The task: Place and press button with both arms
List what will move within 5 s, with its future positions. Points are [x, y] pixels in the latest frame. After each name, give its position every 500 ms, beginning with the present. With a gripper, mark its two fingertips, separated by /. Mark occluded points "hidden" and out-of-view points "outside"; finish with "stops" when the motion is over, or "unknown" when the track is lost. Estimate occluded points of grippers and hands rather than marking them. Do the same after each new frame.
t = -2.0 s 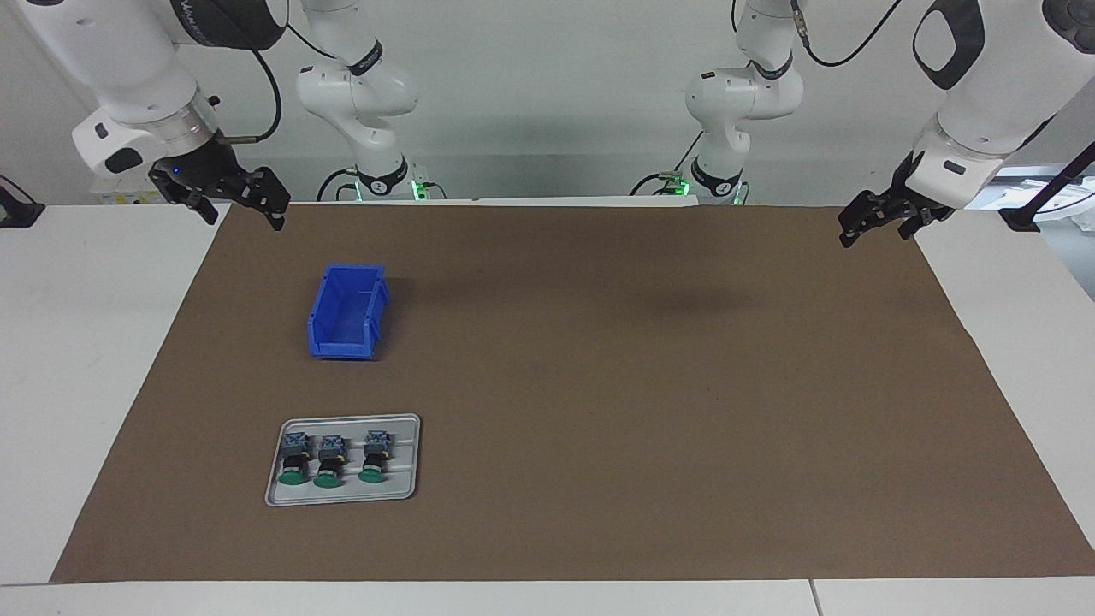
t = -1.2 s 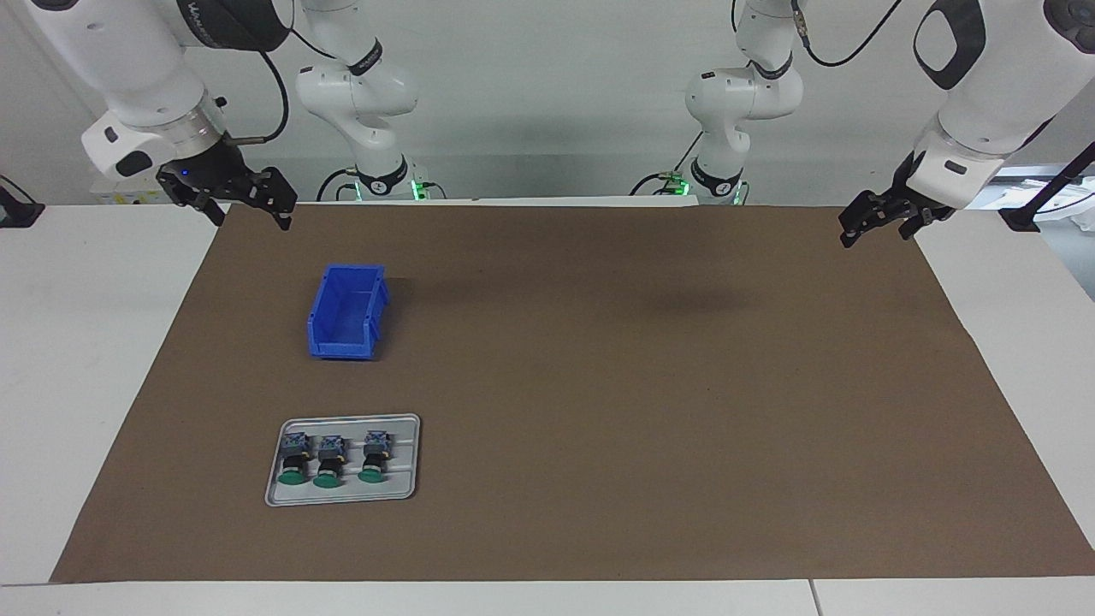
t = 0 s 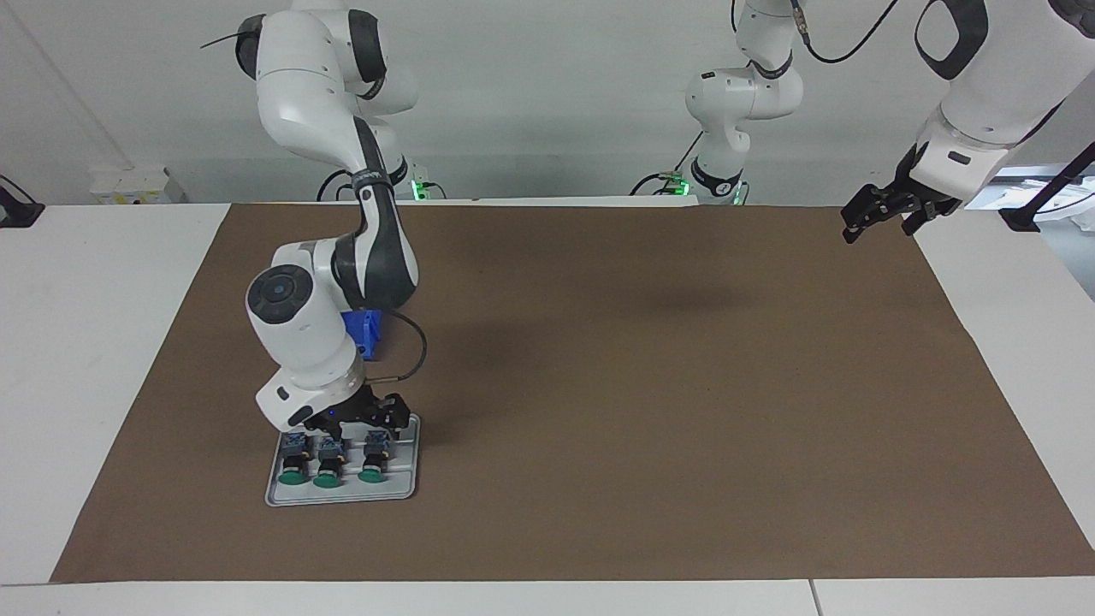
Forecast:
green push button: [375, 455] [375, 455] [375, 455] [375, 455] [405, 431] [499, 378] [558, 348] [569, 349] [578, 351] stops
robot's right gripper: [340, 436]/[393, 435] [352, 450]/[401, 449] [352, 454]/[397, 452] [364, 454]/[388, 452] [365, 429]/[388, 429] [506, 363]/[526, 370] [565, 333]/[575, 349] [581, 348]/[584, 365] [579, 338]/[583, 374] [467, 313]/[481, 357] [325, 256]/[357, 293]

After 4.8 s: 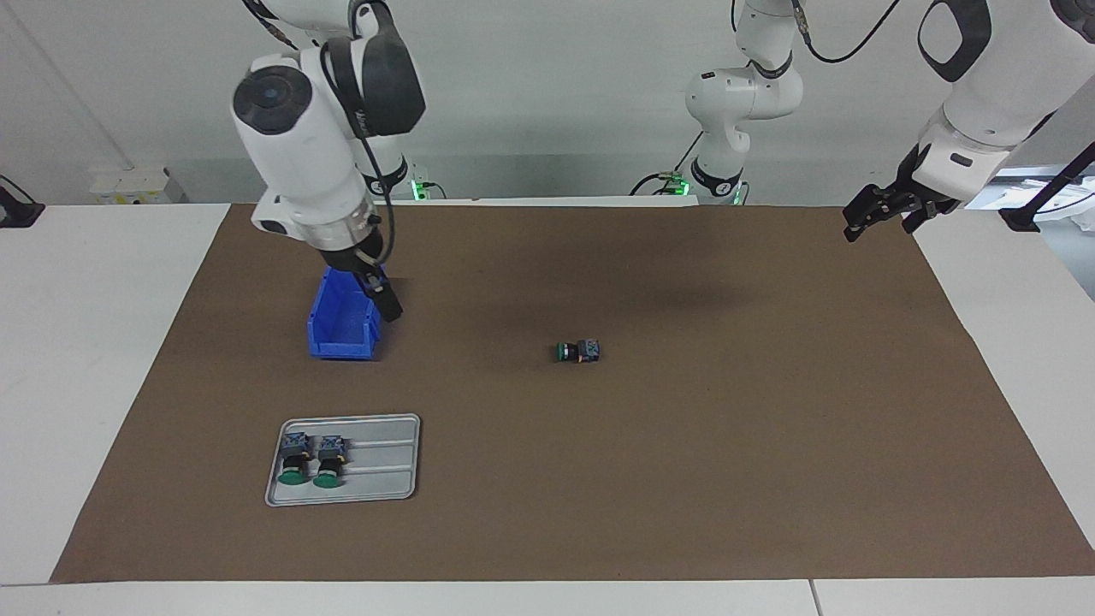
robot's left gripper: [854, 235]/[908, 226] [848, 236]/[900, 225] [803, 252]/[843, 230] [771, 269]/[807, 242] [706, 313]/[728, 275] [645, 331]/[656, 289] [594, 353]/[598, 311] [586, 370]/[586, 328] [575, 373]/[574, 332] [574, 376]/[573, 338] [572, 370]/[572, 346]
robot's right gripper: [372, 278]/[397, 320] [261, 222]/[305, 249] [230, 206]/[285, 219] stops

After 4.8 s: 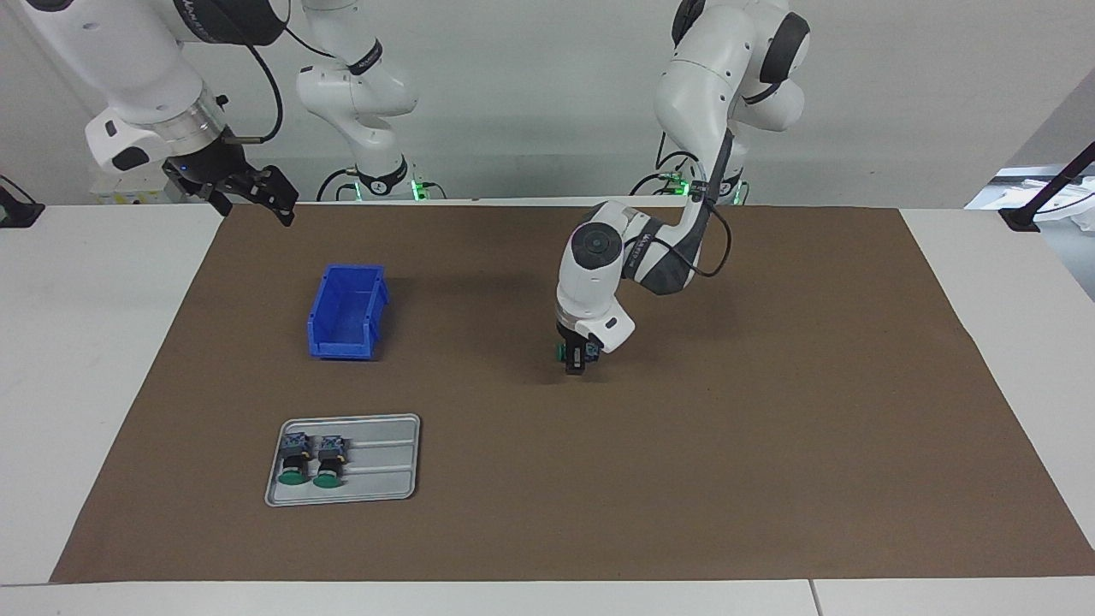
green push button: [578, 351] [583, 353] [588, 355] [596, 357] [604, 353] [611, 347] [628, 351] stops
robot's left gripper: [573, 372]/[572, 344] [572, 367]/[571, 350] [575, 367]/[574, 353] [594, 372]/[593, 357] [597, 364]/[597, 348] [599, 356]/[599, 341] [621, 360]/[619, 346] stops

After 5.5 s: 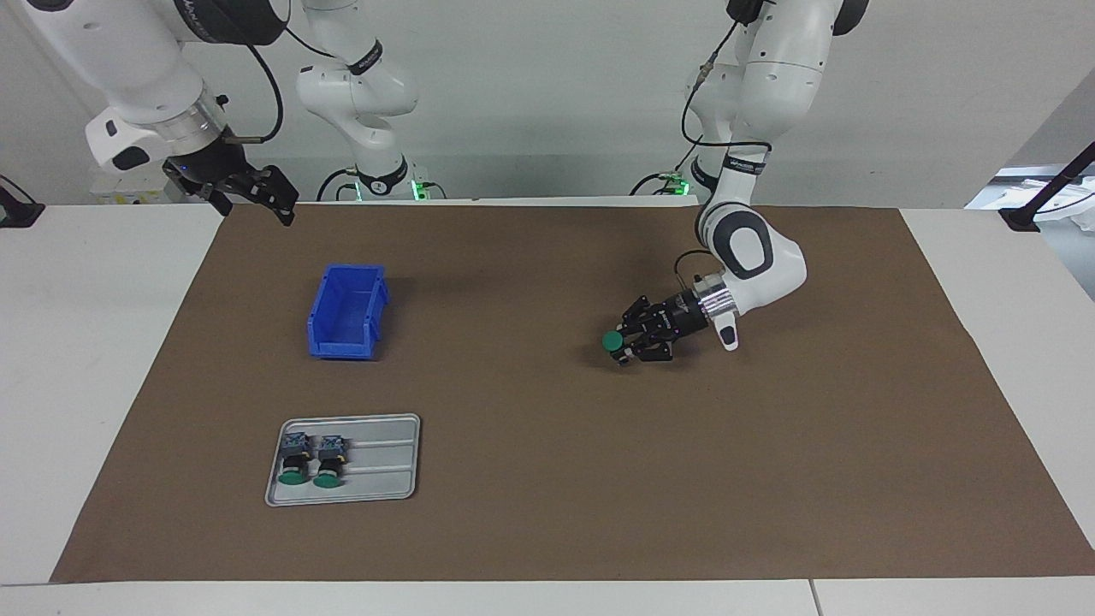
robot's left gripper: [615, 357]/[611, 344] [614, 359]/[609, 346] [614, 360]/[609, 346] [614, 361]/[608, 347] [612, 361]/[606, 347] [612, 361]/[607, 348] [612, 361]/[607, 348] [614, 362]/[608, 348] [618, 366]/[609, 345] [631, 373]/[614, 336] [639, 369]/[621, 332]

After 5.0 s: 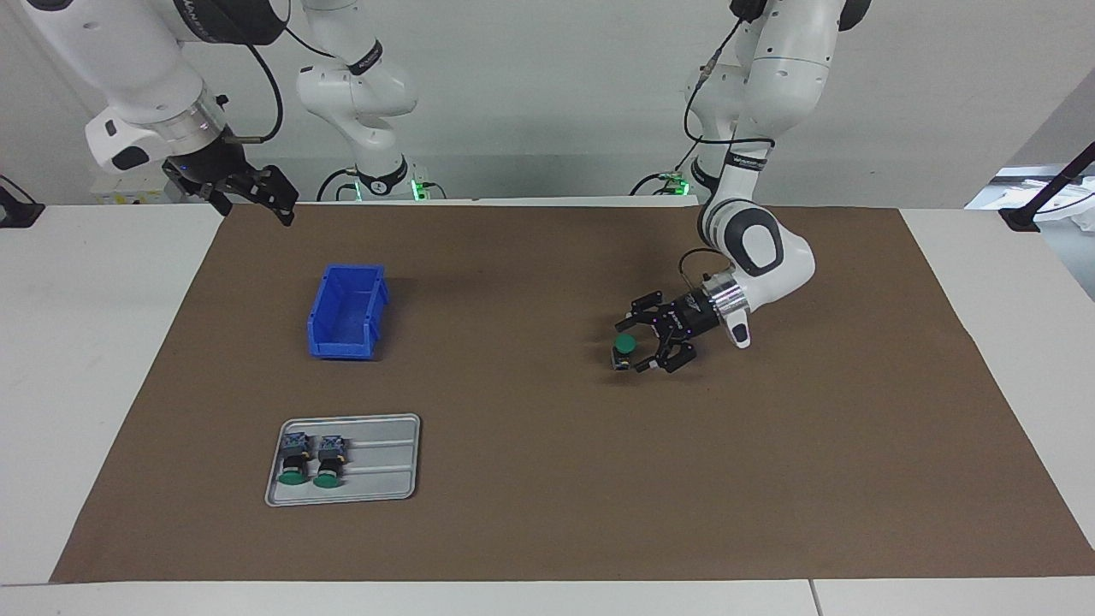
robot's left gripper: [639, 370]/[620, 333] [650, 361]/[634, 326] [668, 353]/[662, 320] [679, 345]/[692, 319] [674, 333]/[706, 314] [651, 331]/[679, 321] [637, 333]/[644, 331] [633, 340]/[634, 339] stops

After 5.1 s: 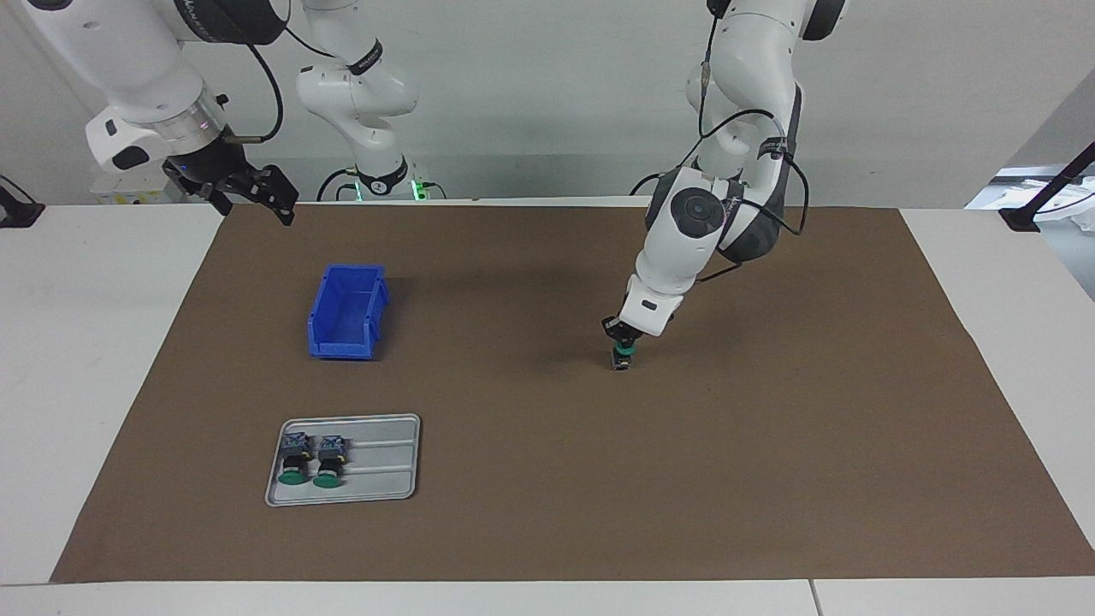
green push button: [623, 351] [623, 351] [623, 351] [623, 351] [623, 351] [623, 351] [623, 351] [623, 351] [623, 351] [556, 340] [513, 334]
robot's left gripper: [627, 345]/[627, 344] [642, 338]/[651, 336] [691, 335]/[731, 318] [786, 306]/[832, 292] [831, 257]/[883, 248] [842, 242]/[897, 237] [859, 244]/[915, 236] [866, 242]/[922, 233] [867, 237]/[923, 228] stops
robot's right gripper: [229, 210]/[287, 220] [229, 210]/[287, 220] [229, 210]/[287, 220] [229, 209]/[287, 218] [323, 226]/[384, 224] [520, 272]/[576, 273] [602, 327]/[651, 328] [603, 348]/[650, 346] [609, 352]/[632, 351] [594, 348]/[611, 348] [434, 314]/[451, 311]

